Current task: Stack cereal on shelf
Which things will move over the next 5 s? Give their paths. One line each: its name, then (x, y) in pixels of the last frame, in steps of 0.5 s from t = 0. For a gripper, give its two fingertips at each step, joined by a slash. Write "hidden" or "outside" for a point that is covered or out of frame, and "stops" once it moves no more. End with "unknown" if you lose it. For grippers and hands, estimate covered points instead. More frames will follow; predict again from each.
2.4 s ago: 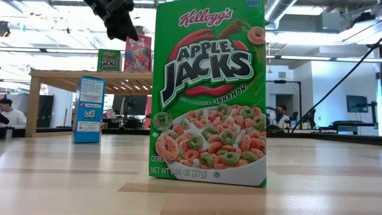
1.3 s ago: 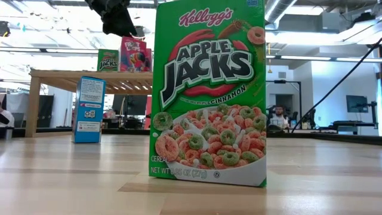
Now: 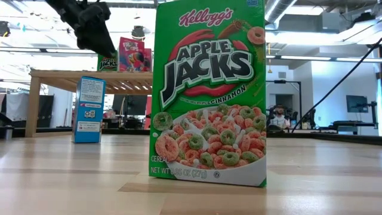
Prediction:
robot's left gripper: (112, 57)/(115, 52) (121, 63)/(124, 59) (119, 66)/(124, 63) (118, 67)/(123, 64) (117, 67)/(123, 64) (116, 59)/(121, 56) (114, 37)/(116, 29) (114, 41)/(119, 33) (115, 39)/(120, 30) (117, 39)/(121, 24) (117, 39)/(121, 24)

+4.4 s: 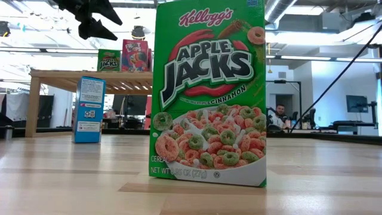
robot's left gripper: (117, 39)/(121, 24) (117, 39)/(121, 24) (115, 41)/(120, 26) (113, 44)/(118, 29) stops

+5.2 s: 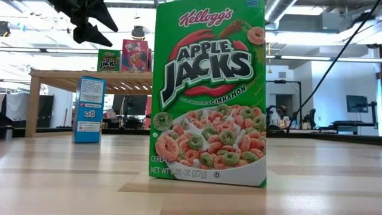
green Apple Jacks cereal box: hidden hidden hidden (380, 72) (298, 44) hidden hidden hidden hidden hidden hidden
robot's left gripper: (112, 45)/(117, 31) (112, 45)/(117, 31) (112, 46)/(117, 30) (116, 37)/(119, 16) (117, 26)/outside (126, 12)/outside (153, 6)/outside (179, 6)/outside (200, 18)/outside (204, 14)/outside (204, 5)/outside
robot's right gripper: outside outside outside outside (301, 6)/(304, 26) outside/(245, 6) outside outside stops

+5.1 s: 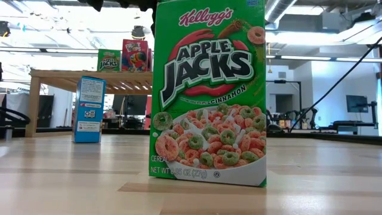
green Apple Jacks cereal box: hidden hidden (167, 1) hidden (116, 1) (104, 18) (94, 35) (95, 48) (98, 50) (100, 53) (100, 53)
robot's left gripper: (204, 5)/outside (204, 6)/outside outside outside outside (96, 11)/(100, 4) (90, 35)/(98, 31) (90, 45)/(99, 41) (94, 52)/(103, 48) (96, 56)/(105, 53) (95, 57)/(107, 53)

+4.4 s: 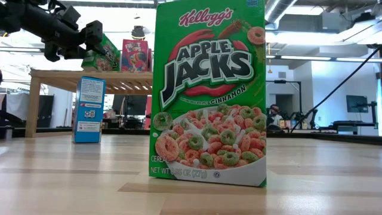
robot's left gripper: (96, 56)/(105, 53) (96, 57)/(107, 53) (94, 57)/(106, 53) (88, 56)/(102, 53) (92, 55)/(105, 51) (90, 42)/(103, 39) (85, 43)/(99, 40) (88, 51)/(101, 48) (83, 54)/(96, 52) (76, 51)/(91, 50) (78, 55)/(92, 54)

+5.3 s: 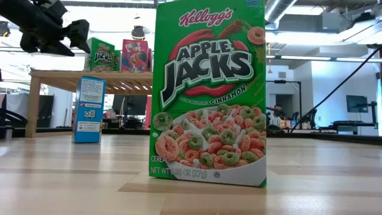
robot's left gripper: (77, 52)/(91, 50) (83, 54)/(96, 51) (77, 53)/(92, 53) (82, 55)/(96, 54) (74, 57)/(90, 57) (71, 58)/(87, 59) (73, 45)/(88, 44) (68, 37)/(83, 37) (66, 41)/(82, 42) (71, 49)/(87, 51) (72, 52)/(88, 55)

